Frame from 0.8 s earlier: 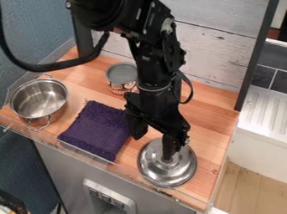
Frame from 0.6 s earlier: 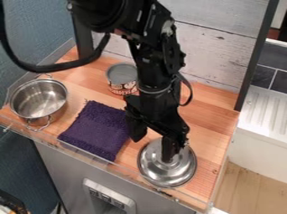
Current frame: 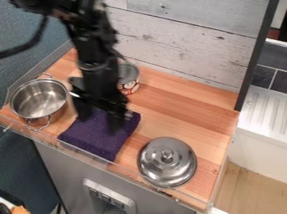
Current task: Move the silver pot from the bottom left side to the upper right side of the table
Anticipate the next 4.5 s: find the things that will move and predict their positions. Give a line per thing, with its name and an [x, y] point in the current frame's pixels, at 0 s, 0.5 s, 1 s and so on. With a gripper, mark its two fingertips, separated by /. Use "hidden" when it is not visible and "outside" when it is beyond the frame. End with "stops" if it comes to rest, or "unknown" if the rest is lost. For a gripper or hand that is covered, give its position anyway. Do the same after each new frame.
silver pot: [39, 102] [39, 102] [39, 102] [38, 102] [34, 103] [40, 97] [93, 67] [154, 67] [175, 87] [179, 97]
black robot gripper: [84, 120]/[112, 134] [57, 101]/[86, 111] [48, 99]/[78, 107] [42, 107]/[68, 114] [48, 111]/[61, 116] [62, 106]/[68, 109] [115, 78]/[121, 81] [173, 79]/[179, 82] [192, 100]/[198, 104] [191, 110]/[202, 116]

